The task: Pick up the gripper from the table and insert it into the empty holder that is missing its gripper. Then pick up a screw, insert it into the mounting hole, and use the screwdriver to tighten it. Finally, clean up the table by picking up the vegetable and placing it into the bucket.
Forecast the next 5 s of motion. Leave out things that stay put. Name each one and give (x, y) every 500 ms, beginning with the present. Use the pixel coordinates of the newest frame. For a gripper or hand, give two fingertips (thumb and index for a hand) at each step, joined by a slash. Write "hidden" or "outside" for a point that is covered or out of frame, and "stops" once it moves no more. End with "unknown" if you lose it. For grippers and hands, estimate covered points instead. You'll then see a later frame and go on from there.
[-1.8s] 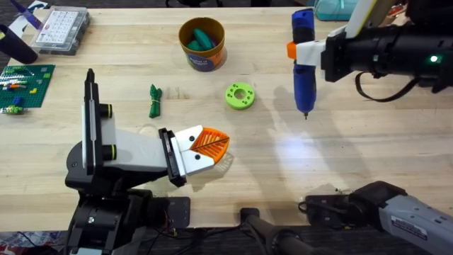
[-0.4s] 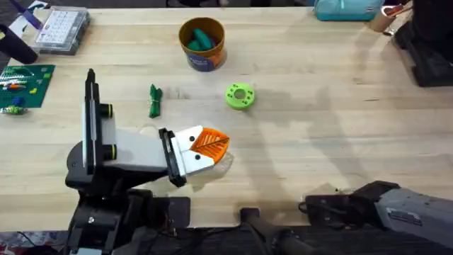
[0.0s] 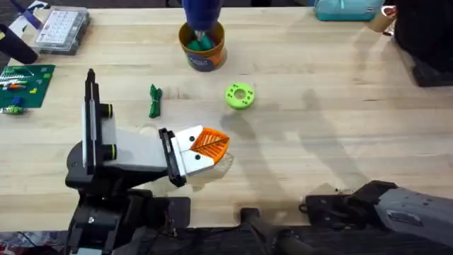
blue electric screwdriver: (202, 7) (207, 30) (193, 49) (185, 64) (181, 71) (177, 75) (176, 78) (176, 78) (176, 79) stops
right gripper: outside (205, 0)/(202, 0) (184, 36)/(174, 25) (170, 64)/(157, 45) (168, 79)/(154, 58) (164, 89)/(151, 66) (163, 90)/(154, 68) stops

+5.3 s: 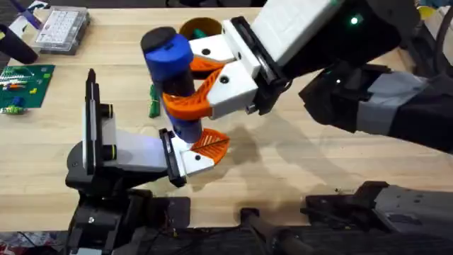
blue electric screwdriver: (174, 84) (176, 75) (184, 35) (216, 42) (276, 51) (309, 69) (310, 84) (310, 81) stops
left gripper: (229, 138)/(229, 140) (229, 138)/(229, 140) (229, 138)/(229, 140) (229, 138)/(229, 140) (229, 138)/(229, 140) (229, 138)/(229, 140) (229, 138)/(229, 140) (225, 127)/(233, 147) (209, 103)/(232, 137) (186, 69)/(219, 87) (163, 50)/(204, 52)
right gripper: (162, 95)/(154, 72) (161, 78)/(153, 58) (157, 8)/(154, 3) (192, 19)/(197, 17) (255, 50)/(266, 36) (285, 74)/(295, 59) (287, 93)/(295, 76) (290, 90)/(302, 66) (297, 69)/(316, 37) (304, 46)/(334, 14) (310, 57)/(347, 25)

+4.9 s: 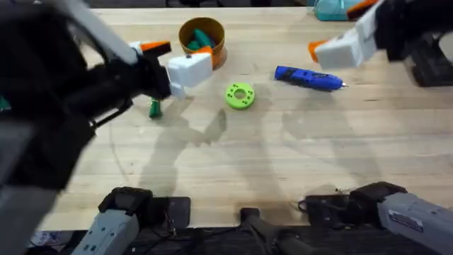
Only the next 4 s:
left gripper: (170, 45)/(210, 47) (137, 69)/(181, 72) (133, 86)/(177, 89) (130, 84)/(171, 86) (133, 97)/(169, 98) (133, 97)/(169, 98) (133, 97)/(169, 98) (130, 94)/(170, 96) (124, 89)/(165, 89)
right gripper: (309, 46)/(347, 13) (314, 98)/(348, 69) (314, 98)/(349, 68) (314, 98)/(349, 68) (314, 98)/(349, 68) (314, 98)/(349, 68) (314, 98)/(349, 68) (315, 94)/(352, 69) (318, 91)/(357, 72)
hand on the right: outside outside outside outside outside outside outside (304, 142)/(311, 137) (303, 95)/(312, 82)

